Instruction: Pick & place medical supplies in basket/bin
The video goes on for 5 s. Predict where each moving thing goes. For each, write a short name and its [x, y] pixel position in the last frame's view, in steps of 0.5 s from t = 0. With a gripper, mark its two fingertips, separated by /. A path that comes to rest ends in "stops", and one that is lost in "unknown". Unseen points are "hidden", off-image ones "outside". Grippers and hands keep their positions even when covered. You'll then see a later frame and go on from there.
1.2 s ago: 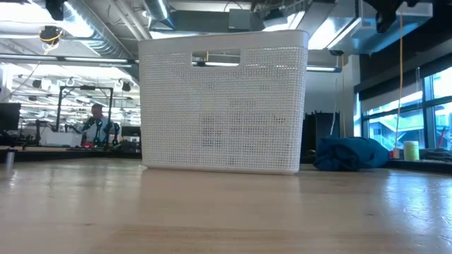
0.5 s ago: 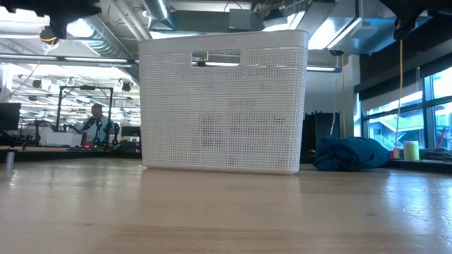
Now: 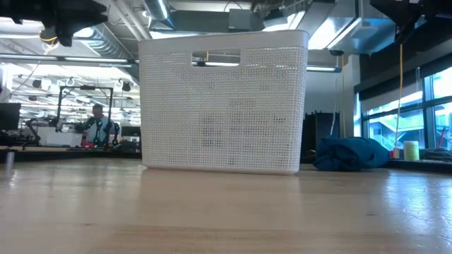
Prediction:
robot's left gripper: [108, 15]/[107, 7] [117, 38]/[117, 31] [126, 56]/[126, 50] [127, 72]/[128, 66] stops
robot's right gripper: outside outside outside outside/[376, 0] [369, 9]/[362, 24] [356, 47]/[352, 59] [354, 61]/[352, 71] stops

